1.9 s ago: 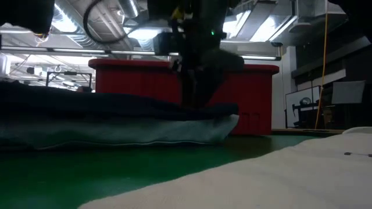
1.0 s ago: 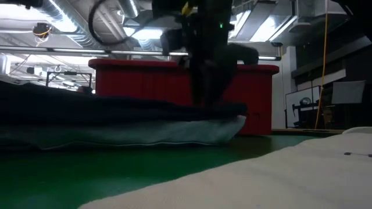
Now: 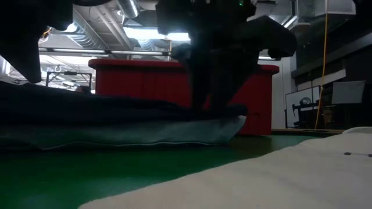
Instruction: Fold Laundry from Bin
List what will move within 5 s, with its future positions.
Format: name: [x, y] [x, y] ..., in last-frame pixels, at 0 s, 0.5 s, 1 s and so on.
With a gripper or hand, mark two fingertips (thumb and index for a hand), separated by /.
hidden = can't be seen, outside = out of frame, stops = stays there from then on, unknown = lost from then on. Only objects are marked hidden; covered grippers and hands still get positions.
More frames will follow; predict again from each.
left gripper: [38, 83]/[32, 81] [37, 79]/[32, 76] [40, 66]/[34, 63] [86, 52]/[81, 53] [117, 44]/[112, 48] [134, 37]/[127, 47] stops
right gripper: [195, 114]/[214, 114] [207, 98]/[227, 99] [208, 52]/[225, 49] [207, 27]/[211, 27] [206, 41]/[209, 42] [201, 44]/[206, 44] [204, 59]/[210, 60] [206, 74]/[215, 75] [208, 83]/[217, 84] stops

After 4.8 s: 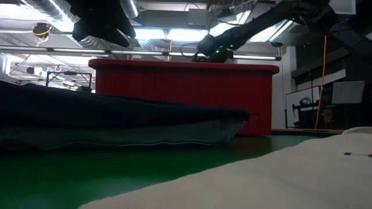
dark blue pants with white drawstring: hidden hidden hidden hidden hidden hidden [210, 62] [203, 26] [195, 11] [204, 13] [174, 9]
left gripper: [135, 37]/[128, 47] [135, 37]/[128, 47] [135, 37]/[128, 47] [135, 37]/[128, 47] [135, 37]/[128, 47] [137, 37]/[129, 46] [143, 36]/[135, 43] [150, 34]/[142, 41] outside outside outside
right gripper: [206, 82]/[215, 84] [206, 84]/[215, 85] [207, 88]/[214, 89] [209, 92]/[213, 93] [209, 82]/[212, 82] [210, 57]/[213, 57] [212, 33]/[216, 33] outside outside outside outside

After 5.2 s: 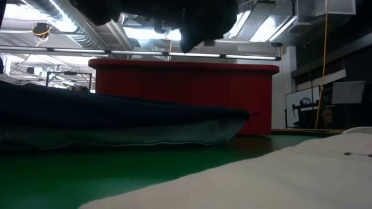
dark blue pants with white drawstring: [177, 9] [183, 12] [201, 36] [193, 30] [214, 41] [188, 61] [177, 70] [176, 72] stops
right gripper: outside outside outside outside outside [198, 21]/[203, 23] [189, 44]/[193, 47] [201, 41]/[206, 43] [220, 30]/[224, 32] [234, 27]/[238, 29] [230, 53]/[236, 56]

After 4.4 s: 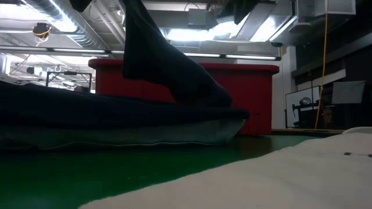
dark blue pants with white drawstring: [176, 73] [176, 73] [176, 73] [176, 73] [178, 72] [195, 67] [198, 70] [196, 80] [196, 94] [197, 103] [197, 104]
right gripper: [235, 22]/[238, 24] [231, 48]/[236, 51] [227, 73]/[234, 77] [225, 93]/[232, 97] [228, 86]/[233, 89] [238, 40]/[243, 42] [232, 36]/[236, 38] [229, 47]/[234, 48] [242, 52]/[246, 53] [246, 67]/[252, 68] [237, 97]/[246, 98]

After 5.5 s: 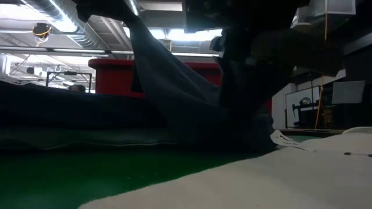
dark blue pants with white drawstring: [198, 105] [222, 85] [247, 65] [245, 80] [235, 119] [234, 119] [225, 117] [205, 115] [196, 118] [198, 114] [208, 90]
left gripper: [137, 19]/[133, 24] [139, 12]/[134, 16] [141, 4]/[136, 8] [109, 29]/[103, 35] [76, 43]/[69, 48] [77, 44]/[70, 48] [83, 46]/[75, 51] [82, 46]/[75, 51] [82, 46]/[74, 51] [83, 40]/[75, 45] [86, 13]/[79, 19]
right gripper: [227, 127]/[239, 128] [260, 77]/[270, 79] [294, 28]/[300, 30] [331, 27]/[343, 25] [308, 41]/[334, 25] outside [346, 123]/[362, 131] [297, 128]/[319, 131] [281, 163]/[299, 167] [282, 153]/[291, 155] [302, 105]/[310, 107]

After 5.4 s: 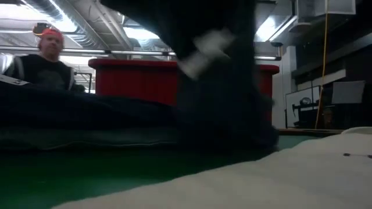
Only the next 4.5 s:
folded navy garment: [101, 109] [95, 109] stops
dark blue pants with white drawstring: [212, 67] [163, 49] [130, 35] [126, 37] [128, 47] [126, 55] [122, 62] [115, 74] [115, 79] [116, 81]
left gripper: outside outside outside outside outside [59, 0]/[53, 2] [60, 0]/[54, 3] [41, 29]/[35, 32] [20, 33]/[14, 37] [9, 30]/[2, 35]
right gripper: outside outside outside outside [202, 9]/[206, 12] [186, 21]/[190, 24] [177, 29]/[181, 32] [191, 54]/[195, 56] [213, 72]/[218, 74] [227, 82]/[233, 84]
human hand: outside outside outside outside outside outside outside [282, 125]/[285, 128] [296, 125]/[299, 128] [306, 125]/[310, 128]

